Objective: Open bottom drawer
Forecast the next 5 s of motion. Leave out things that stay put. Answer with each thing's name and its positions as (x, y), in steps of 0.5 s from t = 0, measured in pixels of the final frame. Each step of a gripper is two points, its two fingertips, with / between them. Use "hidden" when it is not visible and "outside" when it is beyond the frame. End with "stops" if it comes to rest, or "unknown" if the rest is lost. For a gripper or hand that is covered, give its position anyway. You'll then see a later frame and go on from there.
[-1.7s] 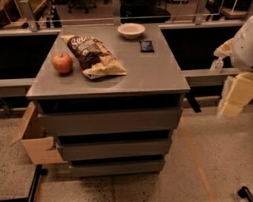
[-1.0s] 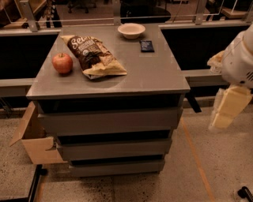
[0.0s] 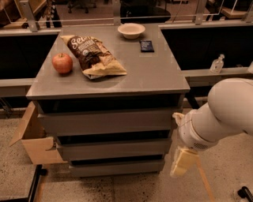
robot gripper with yellow fingers: (173, 115)/(175, 175) (172, 118)/(172, 178) (167, 127)/(168, 183) (160, 138)/(163, 191) (152, 150)/(156, 200) (143, 158)/(148, 200) (142, 159)/(147, 200) (141, 162)/(147, 200) (143, 165)/(149, 200) (142, 165)/(146, 200) (141, 165)/(144, 200)

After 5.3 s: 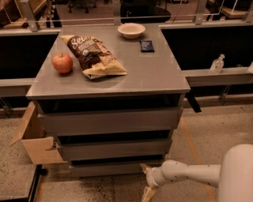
grey drawer: (117, 168) (117, 168) (117, 168) (117, 168) (117, 168) (117, 168) (117, 168) (117, 168) (117, 169) (117, 173) (118, 175)
robot gripper with yellow fingers: (141, 165)/(144, 200) (142, 163)/(145, 199) (144, 161)/(146, 196) (144, 158)/(146, 192) (144, 156)/(145, 189) (145, 156)/(144, 185) (144, 155)/(142, 182) (139, 158)/(137, 175) (136, 161)/(136, 170) (136, 169)/(136, 177) (136, 174)/(136, 182)

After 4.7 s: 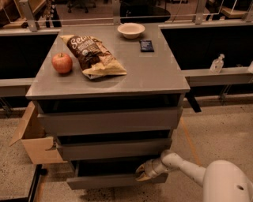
grey drawer: (117, 174) (118, 176) (118, 177) (118, 179) (118, 182) (118, 184) stops
robot gripper with yellow fingers: (136, 172)/(136, 180) (136, 175)/(136, 183) (136, 178)/(136, 186) (137, 182)/(137, 191) (139, 192)/(139, 200) (141, 195)/(141, 200) (142, 197)/(142, 200) (142, 199)/(143, 200) (143, 200)/(143, 200) (143, 200)/(144, 200) (144, 198)/(145, 200)

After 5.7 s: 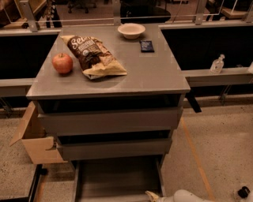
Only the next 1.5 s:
robot gripper with yellow fingers: (146, 192)/(146, 200) (148, 189)/(148, 200) (150, 186)/(150, 200) (151, 184)/(151, 200)

